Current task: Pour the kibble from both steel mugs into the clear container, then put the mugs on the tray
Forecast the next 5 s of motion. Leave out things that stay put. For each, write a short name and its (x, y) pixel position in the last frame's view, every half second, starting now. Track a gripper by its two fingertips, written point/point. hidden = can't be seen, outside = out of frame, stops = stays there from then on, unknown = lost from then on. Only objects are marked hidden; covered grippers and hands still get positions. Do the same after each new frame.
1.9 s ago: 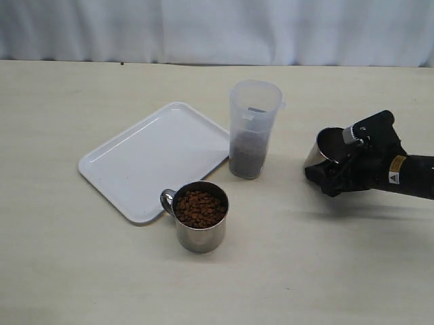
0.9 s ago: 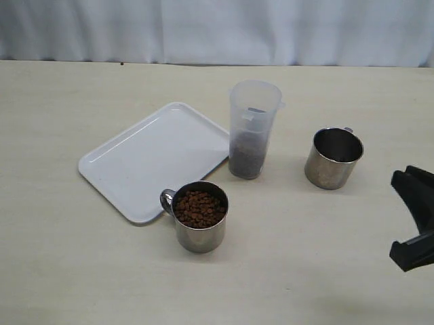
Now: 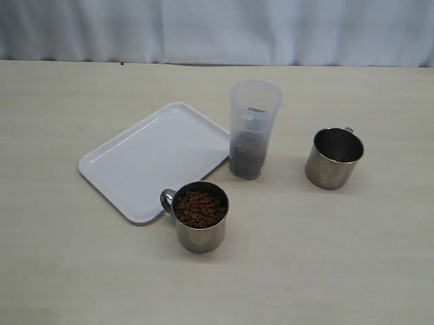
robot's left gripper: outside outside outside outside outside outside outside outside outside outside (78, 215)/(78, 215)

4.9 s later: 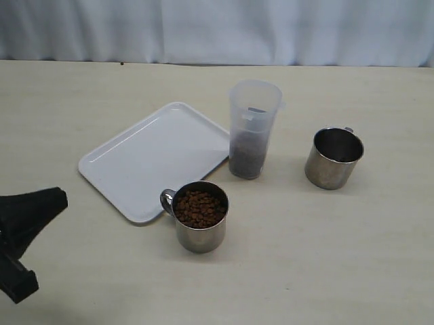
steel mug with kibble: (200, 217) (200, 217) (200, 217) (200, 217) (200, 217) (200, 216) (199, 216) (201, 212) (207, 206) (214, 201) (217, 197)
robot's left gripper: (68, 201)/(68, 201) (98, 236)/(98, 236) (142, 255)/(153, 295) (162, 205)/(179, 246) (165, 213)/(179, 255) (176, 197)/(189, 237) (180, 201)/(190, 242) (207, 189)/(213, 229) (218, 187)/(221, 226) (227, 187)/(229, 226) (224, 184)/(227, 222)

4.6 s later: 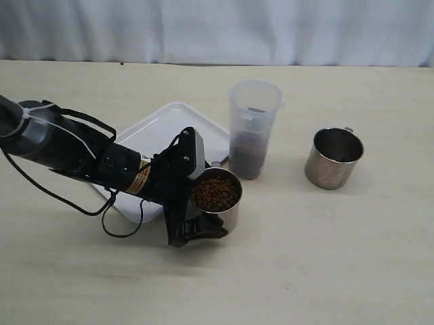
steel mug with kibble: (215, 200) (217, 196) (217, 192) (211, 178) (204, 161) (197, 144) (175, 117) (171, 109) (174, 100) (180, 97) (182, 98)
robot's left gripper: (226, 187)/(228, 227) (223, 184)/(227, 223) (228, 183)/(233, 221) (230, 184)/(233, 217) (218, 162)/(223, 195) (215, 129)/(226, 162) (163, 102)/(185, 133) (165, 94)/(189, 127) (163, 87)/(188, 119) (172, 82)/(196, 114) (174, 83)/(198, 115)

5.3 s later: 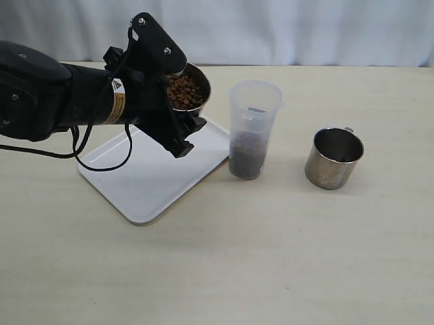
steel mug with kibble: (183, 99) (192, 91) (197, 85) (203, 78) (211, 66) (214, 59) (221, 50) (225, 47) (228, 45) (232, 42) (230, 39)
robot's left gripper: (174, 84)/(198, 115) (185, 74)/(209, 107) (190, 61)/(215, 95) (188, 51)/(212, 87) (196, 42)/(216, 80) (201, 34)/(216, 75) (214, 20)/(225, 62) (221, 23)/(226, 65) (230, 11)/(231, 54) (239, 18)/(235, 60) (237, 12)/(233, 55)

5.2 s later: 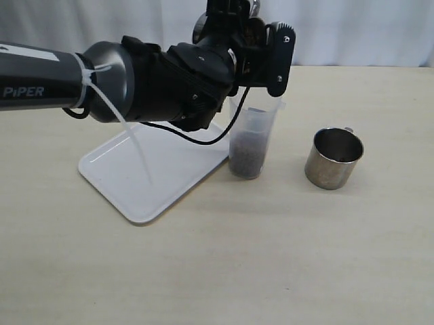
steel mug with kibble: (229, 38) (228, 38) (235, 40) (238, 41) (237, 39) (235, 39) (235, 38) (235, 38) (237, 39) (235, 38) (228, 33)
robot's left gripper: (235, 11)/(230, 53) (235, 10)/(227, 52) (244, 16)/(231, 56) (249, 18)/(234, 57) (247, 17)/(231, 56) (246, 16)/(229, 55) (246, 17)/(228, 54) (246, 16)/(227, 53) (247, 17)/(228, 54) (246, 16)/(227, 54) (239, 12)/(220, 50)

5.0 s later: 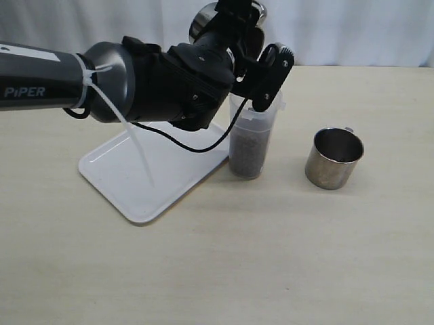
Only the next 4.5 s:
steel mug with kibble: (228, 33) (235, 34) (240, 34) (239, 33) (242, 38) (244, 41) (244, 51) (247, 52) stops
robot's left gripper: (239, 12)/(220, 50) (256, 8)/(236, 47) (255, 12)/(234, 49) (252, 9)/(229, 46) (256, 17)/(231, 51) (262, 19)/(235, 52) (262, 34)/(231, 62) (267, 32)/(232, 58) (268, 32)/(230, 56) (268, 36)/(229, 58)

